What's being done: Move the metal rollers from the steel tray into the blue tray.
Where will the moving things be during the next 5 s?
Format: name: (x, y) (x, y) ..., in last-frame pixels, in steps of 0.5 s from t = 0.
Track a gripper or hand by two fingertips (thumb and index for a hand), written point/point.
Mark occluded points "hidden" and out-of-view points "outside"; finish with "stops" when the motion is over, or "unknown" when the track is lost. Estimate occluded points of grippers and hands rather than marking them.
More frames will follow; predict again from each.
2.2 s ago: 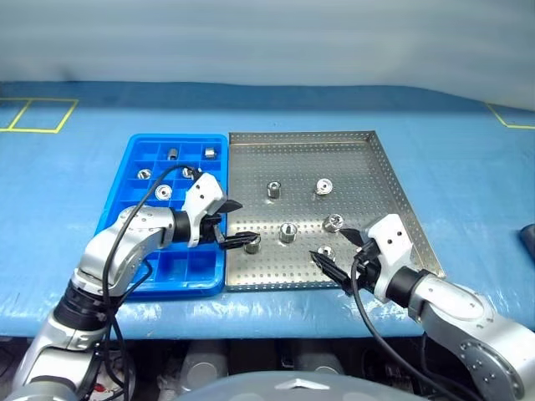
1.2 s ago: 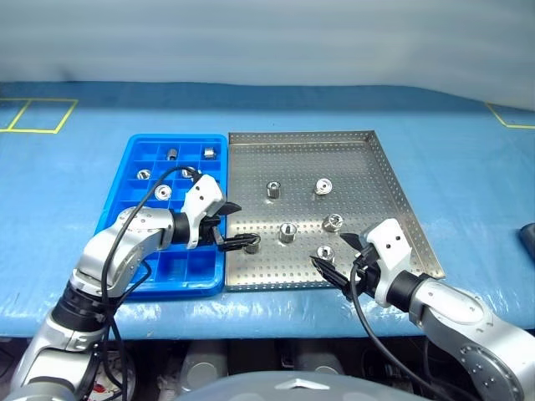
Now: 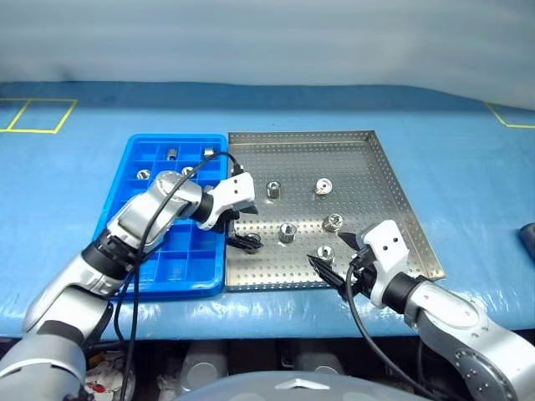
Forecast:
metal roller: (252, 243) (250, 235) (249, 218) (248, 202) (193, 174) (159, 185) hidden hidden (131, 213) (125, 216) (125, 217)
metal roller: (288, 233) (285, 232) (283, 232) (280, 231) (291, 233) (300, 235) (301, 235) (296, 234) (286, 232) (282, 231) (279, 221)
metal roller: (273, 190) (270, 189) (268, 189) (265, 189) (278, 190) (288, 191) (290, 191) (285, 191) (274, 190) (266, 189) hidden
metal roller: (324, 187) (320, 186) (317, 185) (315, 185) (328, 188) (339, 191) (340, 192) (335, 190) (321, 186) (316, 185) (316, 185)
metal roller: (333, 223) (330, 222) (327, 221) (325, 221) hidden (351, 229) hidden hidden (331, 222) (326, 221) (326, 221)
blue compartment tray: (163, 211) (160, 212) (157, 213) (154, 215) (167, 208) (180, 204) (181, 203) (175, 206) (161, 212) (155, 214) (155, 214)
left gripper: (258, 212)/(263, 246) (260, 215)/(257, 246) (256, 204)/(255, 228) (251, 194)/(252, 210) (188, 168)/(201, 176) (151, 182)/(168, 184) (153, 176)/(178, 182) (187, 163)/(217, 177) (269, 187)/(284, 217) (283, 215)/(290, 246) (280, 211)/(286, 233)
right gripper: (308, 256)/(338, 234) (305, 253)/(337, 233) (304, 250)/(336, 231) (302, 248)/(335, 228) (279, 238)/(308, 213) (261, 241)/(286, 211) (261, 243)/(286, 214) (272, 244)/(299, 217) (292, 247)/(323, 224) (294, 248)/(326, 227) (290, 244)/(323, 222)

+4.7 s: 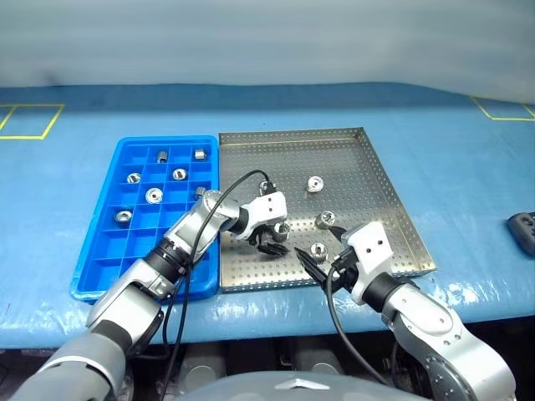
metal roller: (123, 217) (125, 216) (141, 208) (157, 200) (160, 199) hidden hidden (123, 217) (123, 217) (123, 217) hidden
metal roller: (281, 231) (278, 216) (229, 212) (179, 207) (173, 216) (175, 224) (163, 231) (150, 239) (145, 242) (148, 240) (160, 236)
metal roller: (266, 189) hidden hidden (298, 192) (298, 192) (299, 193) (285, 191) (271, 189) (265, 189) (253, 182) (199, 168)
metal roller: (314, 185) (317, 185) (331, 190) (346, 195) (349, 195) (350, 195) (336, 191) (321, 186) (315, 185) (318, 185) (329, 188)
metal roller: (324, 221) (327, 221) (340, 225) (353, 230) (356, 232) (357, 233) (344, 228) (330, 222) (325, 220) (328, 221) (339, 224)
metal roller: (318, 252) (319, 253) hidden hidden hidden hidden hidden (318, 252) (318, 252) (321, 253) (327, 259)
blue compartment tray: (154, 215) (155, 214) (171, 208) (186, 202) (189, 201) (191, 201) (175, 207) (160, 213) (154, 216) (156, 214) (169, 209)
left gripper: (284, 221)/(289, 251) (278, 206)/(285, 224) (224, 205)/(238, 216) (170, 203)/(190, 209) (162, 210)/(187, 215) (163, 211)/(200, 215) (203, 197)/(234, 205) (244, 183)/(268, 195) (260, 180)/(278, 191) (245, 176)/(263, 184) (188, 164)/(211, 170)
right gripper: (294, 247)/(327, 227) (288, 242)/(321, 220) (263, 247)/(288, 217) (238, 252)/(256, 215) (234, 254)/(251, 216) (237, 252)/(256, 216) (254, 245)/(279, 216) (272, 238)/(302, 216) (278, 234)/(311, 213) (270, 231)/(302, 207) (244, 227)/(268, 195)

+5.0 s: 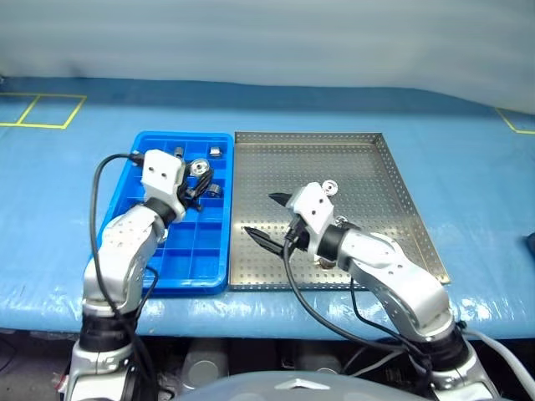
metal roller: hidden (174, 194) (211, 184) (201, 187) (192, 190) hidden (110, 226) (114, 224) (125, 217) stops
metal roller: (160, 236) (190, 221) (222, 212) (213, 215) (204, 218) hidden (132, 251) (136, 248) (145, 243) stops
metal roller: (199, 168) (149, 217) (152, 221) hidden hidden hidden (99, 283) (102, 281) (111, 272) stops
metal roller: (329, 188) (363, 201) (401, 221) (391, 215) (381, 210) (362, 200) (321, 188) (307, 183) (317, 185) stops
metal roller: (339, 224) (369, 239) (400, 262) (392, 256) (384, 250) (368, 239) (330, 224) (318, 219) (326, 221) stops
metal roller: (327, 259) hidden hidden hidden hidden (352, 272) (323, 257) (313, 252) (320, 254) stops
blue compartment tray: (169, 209) (202, 199) (235, 195) (226, 196) (217, 197) (201, 200) (158, 216) (145, 220) (155, 216) stops
left gripper: (188, 164)/(211, 170) (137, 215)/(163, 216) (140, 218)/(166, 221) (159, 204)/(188, 212) (178, 189)/(211, 202) (212, 166)/(247, 185) (258, 171)/(285, 194) (267, 190)/(293, 213) (260, 206)/(288, 229) (267, 213)/(295, 236) (266, 216)/(295, 239)
right gripper: (244, 227)/(268, 195) (209, 250)/(224, 211) (203, 260)/(216, 216) (218, 254)/(235, 213) (234, 247)/(254, 210) (262, 232)/(289, 203) (318, 209)/(351, 200) (331, 187)/(362, 184) (308, 175)/(335, 173) (304, 181)/(331, 177) (309, 183)/(328, 177)

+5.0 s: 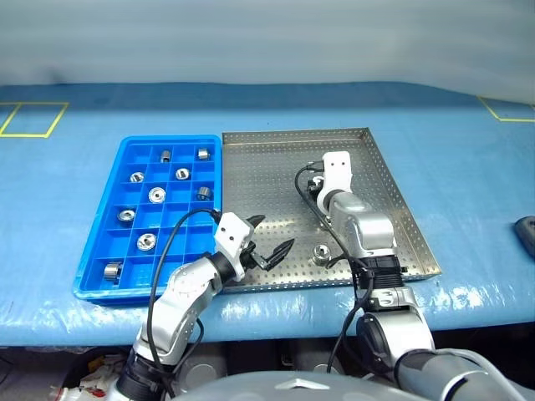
metal roller: (126, 216) (140, 208) (168, 197) (196, 188) (204, 185) (170, 197) (136, 211) (132, 213) (137, 210) (155, 202) (180, 192)
metal roller: (146, 242) (158, 235) hidden (211, 215) (214, 214) (184, 225) (154, 237) (151, 239) (155, 237) (171, 228) (192, 221)
metal roller: (113, 272) (124, 261) (144, 248) hidden hidden (130, 257) (121, 264) (118, 267) (121, 264) (138, 252) (160, 238)
metal roller: (318, 183) (273, 154) (241, 166) (239, 189) (244, 198) (216, 206) (186, 214) (183, 215) (188, 213) (203, 209) (225, 203)
metal roller: (328, 221) hidden hidden (395, 257) hidden (344, 229) (337, 225) (334, 222) (318, 190) (273, 186) (256, 200)
metal roller: (321, 255) (331, 261) hidden hidden hidden (336, 262) (329, 259) (326, 257) (329, 259) (342, 264) hidden
blue compartment tray: (156, 215) (170, 209) (196, 201) (221, 196) (229, 195) (197, 202) (165, 211) (162, 212) (166, 210) (184, 205) (207, 199)
left gripper: (266, 216)/(295, 239) (228, 193)/(265, 208) (204, 196)/(242, 209) (194, 209)/(233, 221) (211, 207)/(247, 222) (245, 209)/(278, 231) (269, 215)/(299, 244) (272, 217)/(301, 246) (253, 211)/(285, 232) (214, 213)/(250, 225) (196, 223)/(235, 236)
right gripper: (309, 183)/(328, 177) (264, 153)/(281, 145) (232, 166)/(248, 158) (230, 191)/(246, 181) (248, 182)/(269, 170) (293, 187)/(321, 178) (322, 206)/(352, 203) (322, 216)/(346, 214) (308, 189)/(328, 182) (262, 185)/(282, 177) (244, 201)/(262, 191)

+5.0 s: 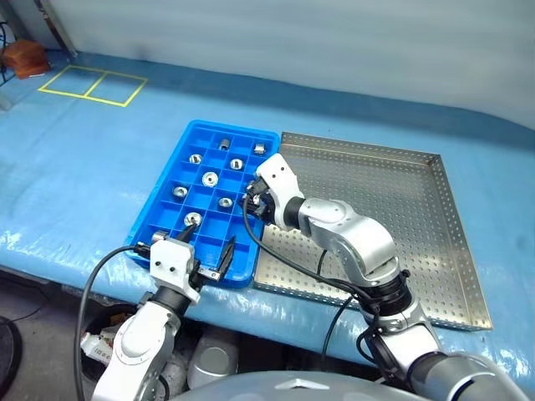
metal roller: (180, 192) (200, 186) (199, 186) (187, 185) (158, 187) (144, 189) (147, 187) (155, 184) (162, 180) (196, 173) (239, 166)
metal roller: (192, 221) (210, 215) (210, 215) (200, 210) (176, 210) (165, 211) (168, 210) (175, 207) (182, 204) (212, 198) (251, 192)
metal roller: (160, 238) (178, 229) (177, 229) (168, 228) (146, 232) (135, 235) (138, 233) (145, 229) (152, 225) (183, 214) (221, 203)
metal roller: (225, 203) (243, 201) (243, 201) (232, 195) (206, 190) (194, 190) (199, 190) (206, 188) (213, 186) (244, 184) (284, 184)
metal roller: (256, 200) (258, 226) (257, 225) (247, 219) (225, 212) (214, 210) (217, 210) (223, 208) (230, 207) (260, 207) (297, 208)
metal roller: hidden hidden hidden (356, 271) (341, 263) (330, 259) (321, 250) (306, 221) (291, 193) (268, 191) (260, 202)
blue compartment tray: (207, 199) (226, 196) (225, 196) (214, 190) (187, 186) (174, 187) (177, 186) (185, 184) (193, 182) (226, 179) (269, 178)
left gripper: (196, 223)/(235, 236) (196, 226)/(233, 241) (206, 229)/(241, 247) (219, 226)/(250, 248) (237, 229)/(265, 255) (245, 236)/(270, 268) (237, 234)/(262, 266) (217, 223)/(249, 247) (197, 213)/(235, 228) (192, 204)/(233, 216) (186, 207)/(229, 217)
right gripper: (244, 201)/(262, 191) (235, 223)/(256, 206) (243, 225)/(265, 206) (273, 213)/(302, 197) (295, 220)/(326, 206) (301, 245)/(331, 230) (299, 249)/(326, 235) (288, 223)/(313, 209) (277, 197)/(299, 184) (256, 196)/(278, 183) (248, 208)/(271, 194)

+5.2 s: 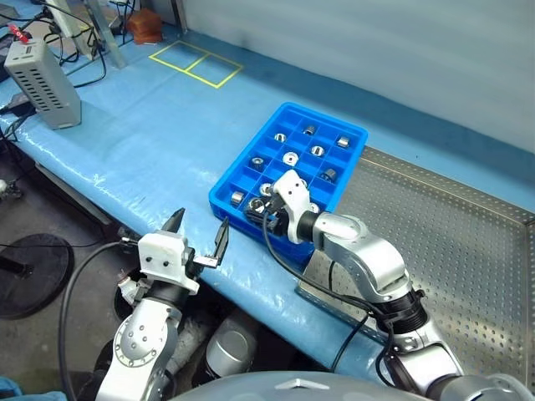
metal roller: (257, 163) (254, 163) (250, 163) (227, 165) (201, 170) (185, 174) (170, 178) (164, 180) (158, 182) (148, 186) (140, 190)
metal roller: (267, 190) (264, 190) (261, 190) (239, 191) (230, 188) (272, 169) hidden hidden hidden (295, 222) (289, 220)
metal roller: (237, 198) (235, 198) (232, 199) (210, 202) (188, 208) (173, 215) (160, 221) (155, 224) (149, 226) (141, 231) (133, 236)
metal roller: (299, 184) (297, 183) (293, 182) (272, 181) hidden (233, 182) (221, 184) hidden hidden (200, 188) (192, 191)
metal roller: (312, 209) hidden hidden (291, 151) hidden hidden (351, 200) hidden hidden hidden (340, 220)
metal roller: (257, 206) (270, 211) (267, 218) (247, 219) (228, 220) (217, 223) hidden hidden hidden hidden hidden
blue compartment tray: (287, 177) (284, 177) (280, 177) (256, 175) (231, 177) (214, 178) (200, 180) (194, 181) (188, 183) (180, 185) (171, 188)
left gripper: (184, 208)/(227, 217) (197, 202)/(240, 215) (203, 200)/(245, 216) (214, 196)/(252, 215) (216, 198)/(255, 216) (219, 198)/(257, 217) (225, 197)/(262, 217) (231, 188)/(267, 211) (238, 180)/(273, 204) (257, 179)/(285, 208) (278, 187)/(296, 216)
right gripper: (245, 212)/(267, 198) (259, 217)/(280, 203) (252, 223)/(278, 200) (260, 227)/(285, 202) (263, 228)/(289, 204) (264, 228)/(290, 205) (266, 227)/(293, 204) (273, 224)/(303, 203) (281, 221)/(313, 202) (296, 220)/(330, 204) (315, 227)/(352, 216)
human hand: outside (329, 204)/(323, 195) (308, 208)/(303, 198) (293, 137)/(273, 152) (231, 194)/(225, 181) (280, 184)/(277, 172) (322, 216)/(316, 207) outside outside outside outside

